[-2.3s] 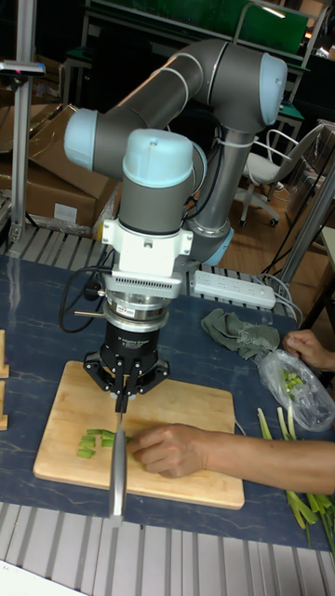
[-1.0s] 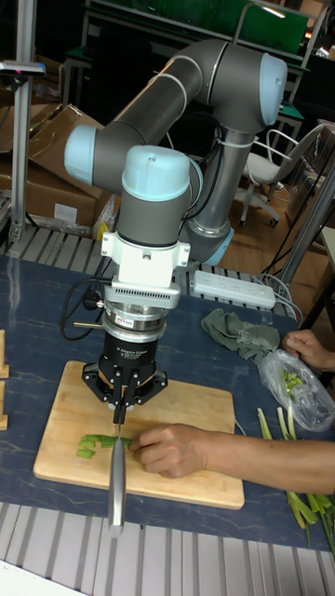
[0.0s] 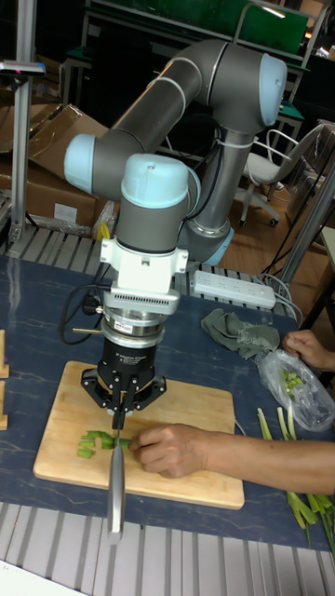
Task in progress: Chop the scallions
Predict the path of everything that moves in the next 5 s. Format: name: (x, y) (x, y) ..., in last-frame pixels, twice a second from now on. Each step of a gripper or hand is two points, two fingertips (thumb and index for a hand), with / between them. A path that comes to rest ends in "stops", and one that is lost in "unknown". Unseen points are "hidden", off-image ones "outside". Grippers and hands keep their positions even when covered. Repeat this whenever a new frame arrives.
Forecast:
steel kitchen knife: (117, 473) (117, 473) (117, 472) (115, 468) (109, 450) (112, 447) (122, 455) (132, 462) (129, 470) (124, 479) (125, 480)
long green scallion stalks: (191, 450) (191, 450) (192, 450) (193, 450) (196, 450) (199, 449) (200, 449) stops
black two-finger gripper: (115, 428)/(120, 429) (115, 428)/(120, 428) (114, 428)/(120, 428) (113, 423)/(118, 424) (107, 404)/(113, 405) (110, 402)/(115, 402) (118, 410)/(124, 411) (127, 418)/(132, 419) (123, 428)/(129, 429) (117, 438)/(122, 438) (119, 440)/(124, 440)
human hand on the left: (135, 438)/(129, 448) (135, 438)/(129, 448) (135, 438)/(130, 448) (135, 438)/(130, 448) (134, 434)/(129, 447) (138, 433)/(134, 447) (146, 435)/(142, 448) (153, 437)/(150, 449) stops

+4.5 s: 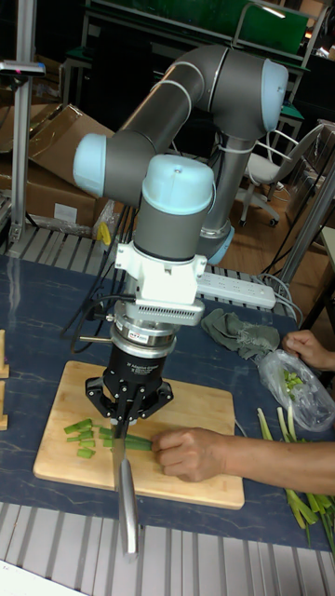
steel kitchen knife: (124, 479) (125, 480) (126, 481) (127, 482) (127, 482) (127, 482) (119, 477) (110, 470) (119, 471) (134, 474) (133, 478)
black two-finger gripper: (117, 438)/(122, 438) (119, 440)/(124, 440) (120, 442)/(125, 442) (120, 442)/(125, 443) (120, 442)/(125, 443) (119, 442)/(125, 443) (113, 436)/(119, 436) (106, 427)/(111, 429) (116, 427)/(121, 429) (130, 430)/(135, 431) (130, 435)/(135, 435)
human hand on the left: (155, 437)/(152, 449) (155, 437)/(152, 449) (155, 437)/(152, 449) (155, 437)/(152, 449) (155, 437)/(152, 449) (155, 437)/(152, 449) (155, 437)/(153, 449) (155, 437)/(153, 449) (153, 436)/(150, 449) (150, 434)/(147, 448) (160, 426)/(149, 436)

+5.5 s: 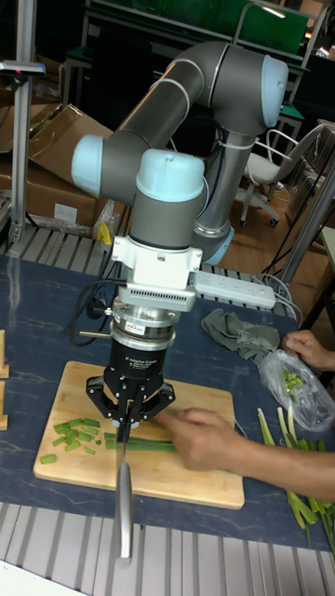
steel kitchen knife: (123, 483) (123, 486) (123, 488) (123, 488) (123, 487) (123, 487) (123, 486) (123, 485) (122, 485) (121, 485) (112, 484)
black two-finger gripper: (120, 442)/(125, 442) (119, 444)/(125, 444) (119, 446)/(125, 447) (119, 447)/(124, 447) (118, 446)/(124, 447) (118, 446)/(124, 446) (118, 445)/(124, 445) (118, 444)/(124, 445) (118, 444)/(124, 444) (117, 444)/(122, 444) (108, 442)/(113, 442)
human hand on the left: (178, 414)/(154, 416) (167, 422)/(149, 433) (157, 430)/(143, 449) (153, 434)/(141, 452) (151, 438)/(141, 452) stops

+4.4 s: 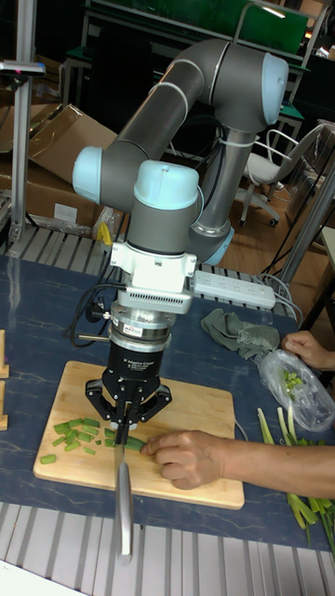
steel kitchen knife: (122, 485) (114, 484) (105, 483) (97, 482) (115, 468) (132, 454) (130, 453) (128, 452) (127, 459) (126, 461) (124, 464)
black two-finger gripper: (118, 444)/(124, 445) (110, 442)/(115, 443) (101, 440)/(107, 441) (93, 438)/(98, 439) (112, 424)/(118, 425) (132, 411)/(137, 411) (130, 411)/(135, 411) (128, 411)/(133, 411) (126, 417)/(131, 418) (125, 420)/(131, 420) (123, 423)/(128, 423)

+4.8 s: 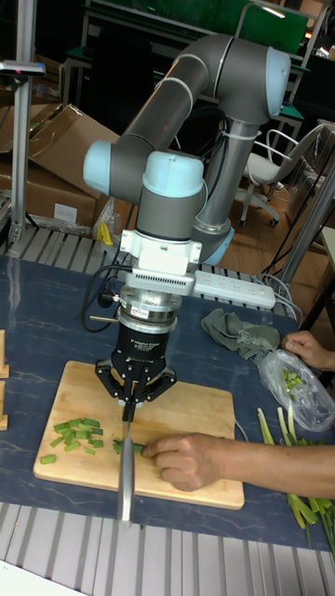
steel kitchen knife: (126, 462) (122, 468) (118, 473) (117, 475) (125, 468) (133, 461) (134, 460) (130, 463) (128, 467) (127, 472) (128, 477)
black two-finger gripper: (125, 421)/(130, 421) (120, 426)/(126, 427) (115, 431)/(121, 432) (114, 433)/(120, 434) (123, 425)/(128, 426) (131, 418)/(137, 419) (132, 417)/(137, 417) (128, 420)/(133, 421) (126, 426)/(131, 426) (125, 430)/(130, 431) (125, 435)/(131, 436)
human hand on the left: (151, 443)/(142, 454) (151, 443)/(142, 454) (151, 443)/(142, 454) (152, 443)/(143, 454) (154, 442)/(147, 453) (157, 442)/(151, 453) stops

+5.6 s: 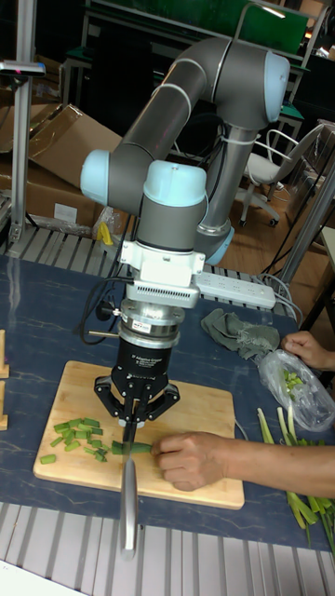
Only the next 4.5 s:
steel kitchen knife: (128, 483) (128, 484) (129, 481) (129, 477) (130, 471) (130, 463) (130, 461) (130, 462) (129, 465) (129, 466)
black two-finger gripper: (126, 441)/(131, 442) (126, 442)/(131, 443) (126, 439)/(131, 440) (126, 435)/(131, 436) (126, 428)/(132, 429) (126, 421)/(132, 421) (126, 419)/(131, 420) (125, 421)/(131, 421) (125, 423)/(130, 424) (125, 425)/(130, 425)

